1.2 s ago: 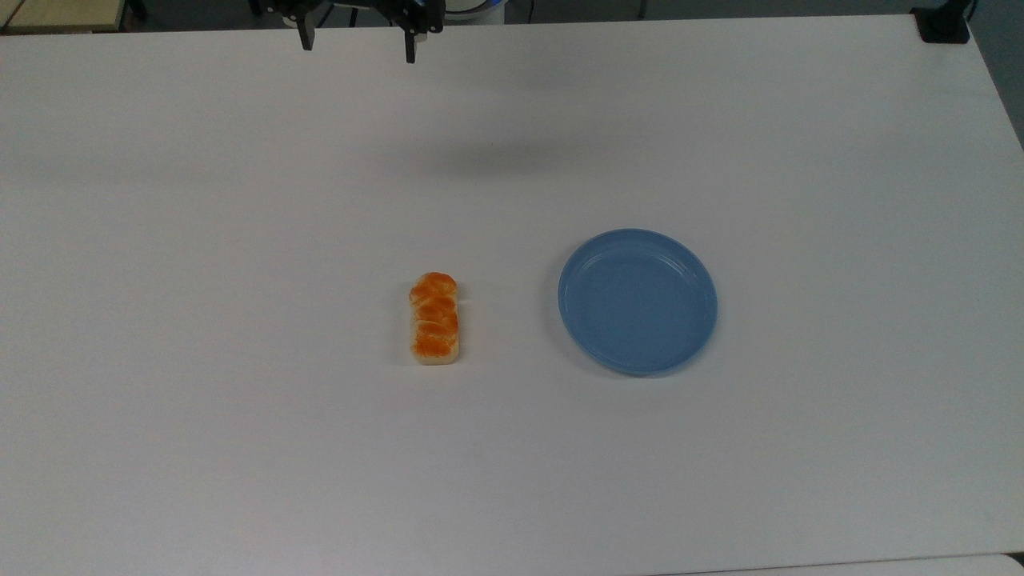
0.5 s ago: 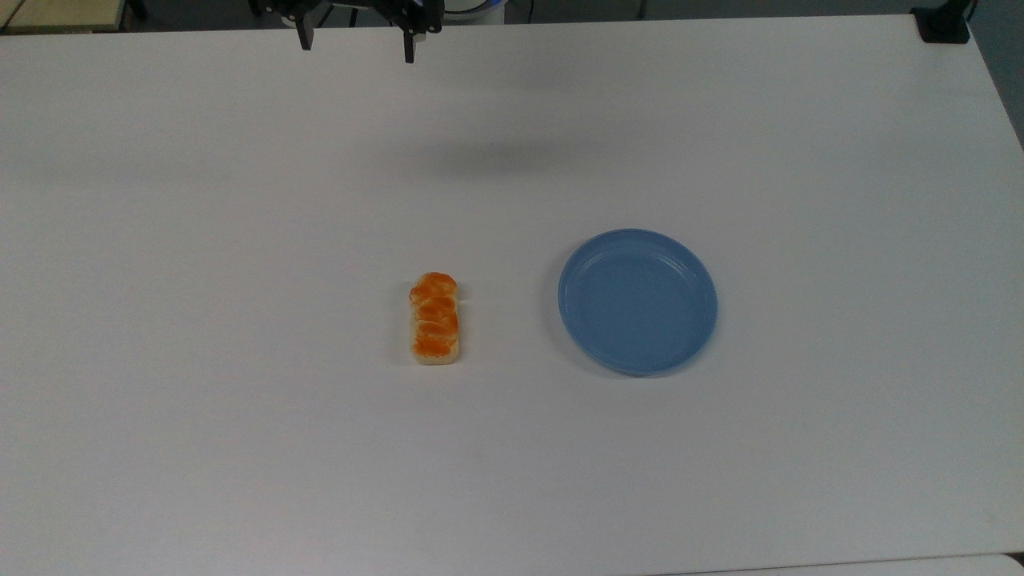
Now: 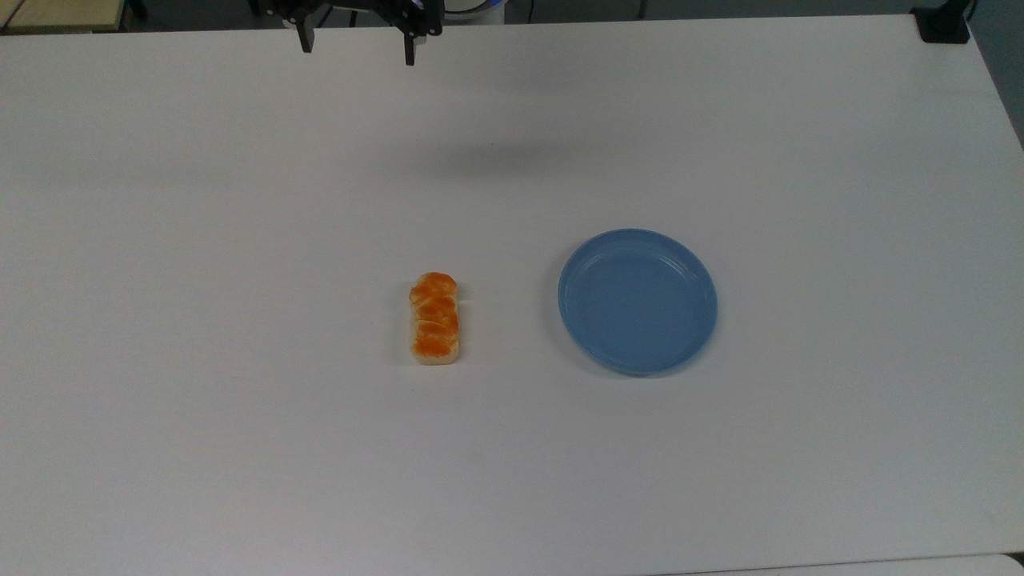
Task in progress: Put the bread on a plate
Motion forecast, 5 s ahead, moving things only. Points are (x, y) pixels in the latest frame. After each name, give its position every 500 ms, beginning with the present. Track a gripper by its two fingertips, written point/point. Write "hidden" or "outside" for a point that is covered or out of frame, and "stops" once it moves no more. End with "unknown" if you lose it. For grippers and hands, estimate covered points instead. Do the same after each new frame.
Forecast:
golden bread loaf: (435, 318) (435, 318) (435, 318) (435, 318) (435, 318) (435, 318) (436, 319) (441, 321) (448, 324) (570, 292) (631, 299)
gripper: (314, 47)/(406, 59) (313, 80)/(405, 88) (308, 170)/(395, 178) (318, 232)/(399, 239) (330, 267)/(407, 273) (359, 293)/(433, 295) (415, 324)/(485, 323) (409, 331)/(470, 331) (432, 333)/(467, 336) (553, 302)/(589, 304) (614, 312)/(653, 313)

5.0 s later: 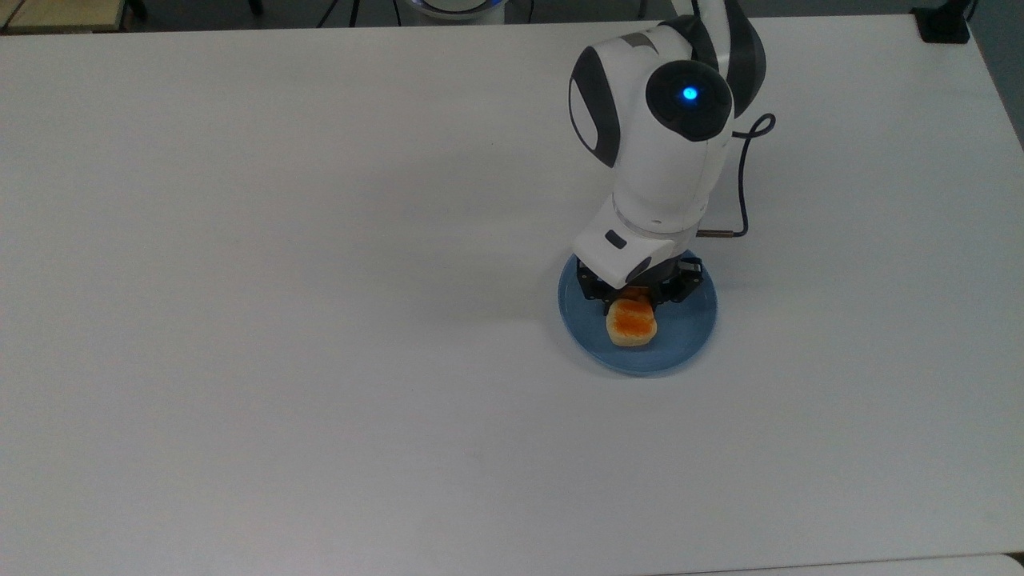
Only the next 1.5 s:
gripper: (614, 311)/(652, 312) (607, 317)/(673, 320) (548, 270)/(625, 272) (350, 90)/(443, 97)

